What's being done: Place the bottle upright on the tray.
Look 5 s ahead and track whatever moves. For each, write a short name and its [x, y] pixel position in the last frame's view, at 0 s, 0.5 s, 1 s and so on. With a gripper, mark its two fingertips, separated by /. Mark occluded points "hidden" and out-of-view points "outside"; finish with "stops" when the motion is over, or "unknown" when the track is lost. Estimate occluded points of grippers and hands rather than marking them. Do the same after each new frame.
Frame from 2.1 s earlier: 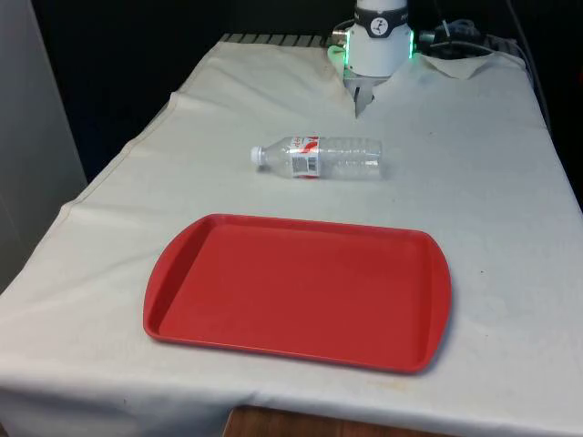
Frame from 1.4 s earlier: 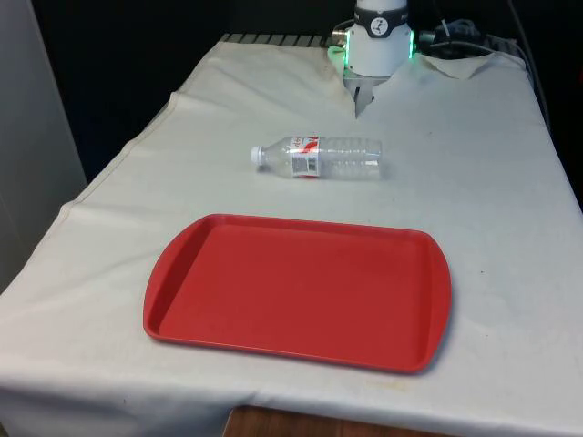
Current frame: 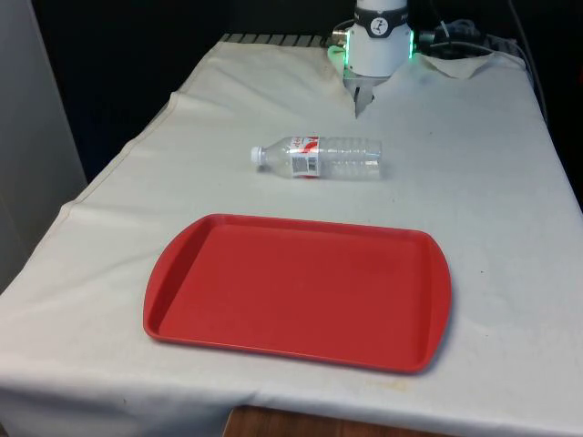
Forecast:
black two-finger gripper: outside outside outside outside outside outside outside [280, 22]/[329, 37] [283, 26]/[330, 42] [289, 34]/[331, 50] [295, 45]/[334, 61]

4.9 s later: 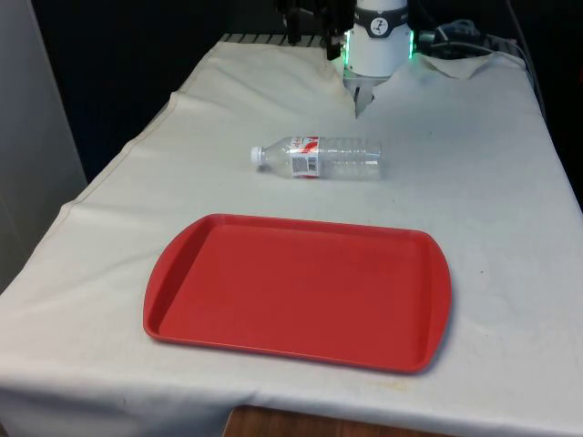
black two-finger gripper: [294, 42]/[333, 58] [299, 56]/[335, 72] [303, 69]/[336, 84] [309, 75]/[337, 91] [314, 81]/[338, 97] [319, 86]/[339, 105] [323, 93]/[340, 112] [324, 100]/[336, 119] [324, 107]/[330, 126] [320, 111]/[322, 132] [315, 114]/[314, 136]

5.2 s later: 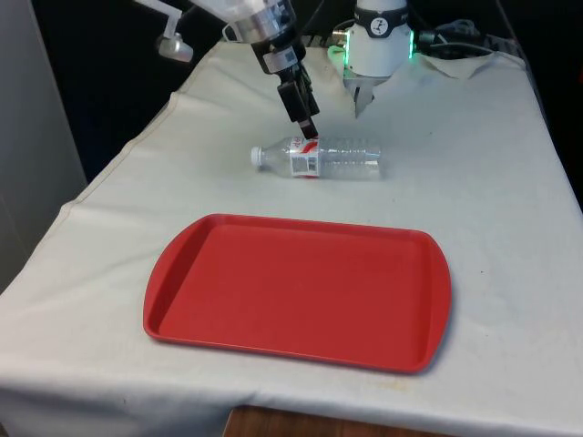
clear plastic bottle: [321, 158] [321, 158] [321, 158] [321, 158] [321, 158] [321, 158] [321, 158] [321, 158] [321, 156] [318, 151] [313, 144]
black two-finger gripper: [313, 115]/[312, 137] [309, 120]/[304, 144] [305, 126]/[297, 150] [303, 132]/[293, 159] [299, 137]/[289, 165] [297, 140]/[288, 170] [299, 141]/[292, 171] [302, 143]/[297, 172] [306, 147]/[304, 168] [306, 145]/[304, 162] [301, 139]/[299, 155]

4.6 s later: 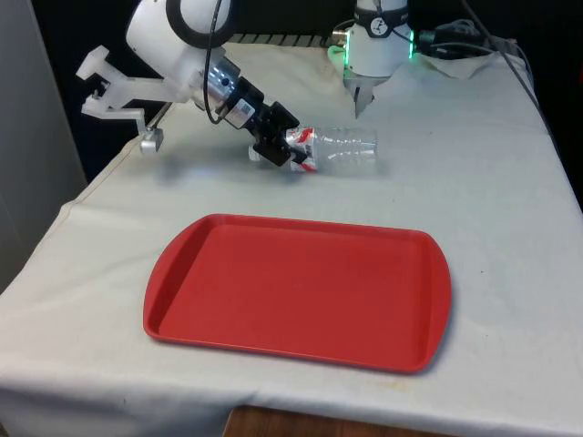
clear plastic bottle: [317, 150] [312, 143] [310, 138] [308, 134] [305, 132] [302, 131] [299, 133] [296, 137] [295, 140] [295, 143] [297, 149]
black two-finger gripper: [305, 145]/[303, 160] [300, 137]/[298, 154] [298, 132]/[296, 149] [295, 128]/[293, 144] [291, 125]/[289, 142] [286, 123]/[284, 140] [282, 123]/[280, 141] [279, 124]/[276, 143] [277, 125]/[274, 144] [277, 126]/[273, 145] [279, 131]/[275, 150]

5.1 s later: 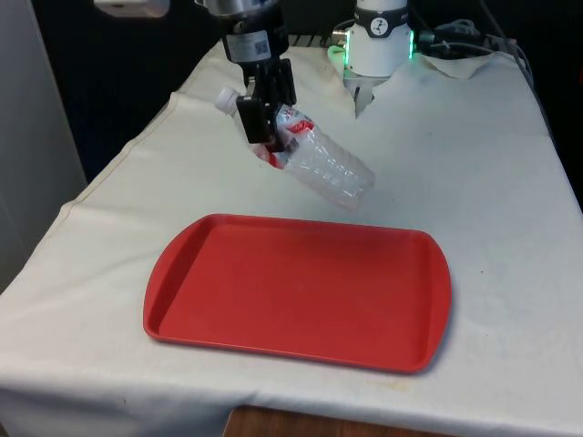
clear plastic bottle: [298, 150] [296, 153] [289, 154] [278, 153] [269, 153] [261, 157] [255, 162] [248, 168] [244, 175] [252, 173] [258, 182]
black two-finger gripper: [280, 132]/[276, 151] [279, 135]/[274, 154] [274, 135]/[269, 155] [265, 135]/[258, 154] [257, 135]/[249, 153] [250, 139]/[242, 157] [243, 144]/[234, 162] [237, 149]/[228, 167] [234, 156]/[224, 173] [245, 156]/[236, 172] [252, 165]/[243, 181]

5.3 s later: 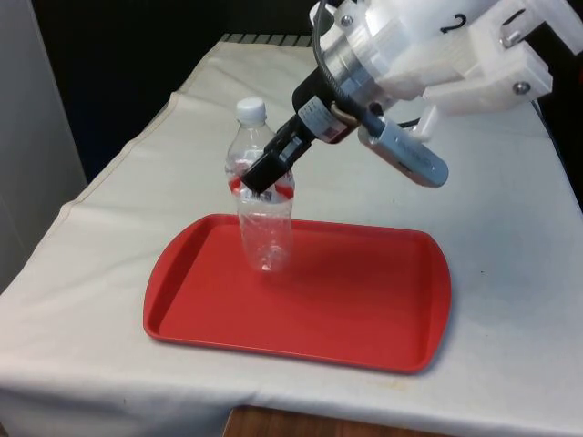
clear plastic bottle: [261, 188] [261, 198] [260, 202] [258, 205] [259, 207] [261, 210] [264, 215] stops
black two-finger gripper: [256, 170]/[248, 187] [256, 183]/[248, 199] [254, 187]/[246, 203] [253, 190]/[244, 207] [253, 193]/[246, 209] [255, 195]/[247, 212] [257, 199]/[249, 217] [257, 194]/[248, 218] [260, 184]/[244, 221] [259, 173]/[243, 209] [258, 162]/[241, 198]

